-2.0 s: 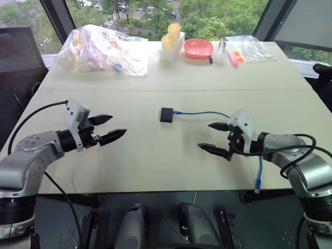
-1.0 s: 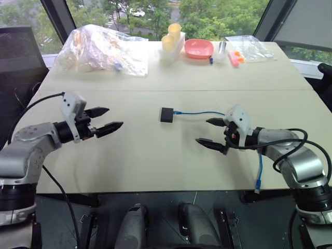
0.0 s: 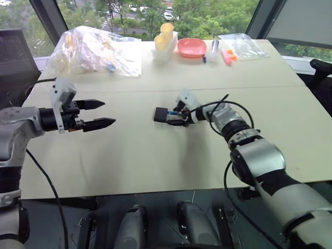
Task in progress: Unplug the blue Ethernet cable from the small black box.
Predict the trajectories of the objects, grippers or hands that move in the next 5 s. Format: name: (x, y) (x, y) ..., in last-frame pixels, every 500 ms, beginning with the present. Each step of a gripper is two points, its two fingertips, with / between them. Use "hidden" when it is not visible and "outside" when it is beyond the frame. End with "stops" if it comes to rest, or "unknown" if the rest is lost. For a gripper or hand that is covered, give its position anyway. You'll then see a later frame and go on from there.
small black box: (161, 115) (165, 103) (161, 79) (153, 80) (148, 81) (149, 80) (149, 80) (147, 80) (145, 80) (143, 80) (142, 81)
blue Ethernet cable: (230, 131) (232, 125) (225, 106) (216, 100) (212, 98) (212, 97) (212, 97) (212, 97) (208, 97) (205, 97) (204, 98)
left gripper: (116, 120)/(105, 103) (119, 104)/(107, 89) (135, 84)/(126, 74) (151, 74)/(145, 67) (158, 71)/(156, 67) (157, 72)/(155, 68) (156, 73)/(155, 69) (154, 74)/(153, 71) (152, 74)/(150, 71) (149, 75)/(147, 71) (149, 76)/(147, 73)
right gripper: (165, 122)/(173, 109) (172, 102)/(173, 100) (171, 77)/(171, 74) (164, 77)/(163, 72) (160, 78)/(159, 72) (159, 80)/(159, 70) (158, 83)/(159, 68) (163, 91)/(167, 64) (158, 86)/(165, 70) (154, 81)/(164, 76) (152, 78)/(161, 76)

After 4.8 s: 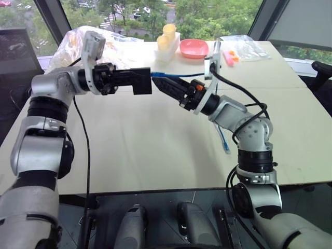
small black box: (142, 81) (144, 82) (145, 82) (145, 83) (146, 84) (145, 84) (145, 85) (144, 85) (142, 85) (151, 95) (162, 104)
blue Ethernet cable: (204, 98) (205, 98) (205, 98) (205, 98) (205, 99) (205, 99) (205, 99) (205, 99) (211, 101) (229, 105) (235, 111)
left gripper: (148, 75)/(146, 72) (150, 77)/(148, 74) (151, 77)/(149, 74) (151, 78)/(149, 74) (152, 78)/(150, 75) (152, 79)/(150, 75) (151, 79)/(149, 76) (151, 80)/(148, 77) (148, 80)/(146, 77) (156, 92)/(154, 88) (165, 102)/(163, 99)
right gripper: (152, 78)/(163, 76) (151, 77)/(158, 77) (151, 77)/(155, 76) (148, 78)/(153, 77) (154, 75)/(157, 75) (155, 76)/(158, 76) (155, 79)/(157, 78) (156, 81)/(158, 80) (165, 83)/(168, 82) (181, 101)/(184, 99) (187, 123)/(197, 120)

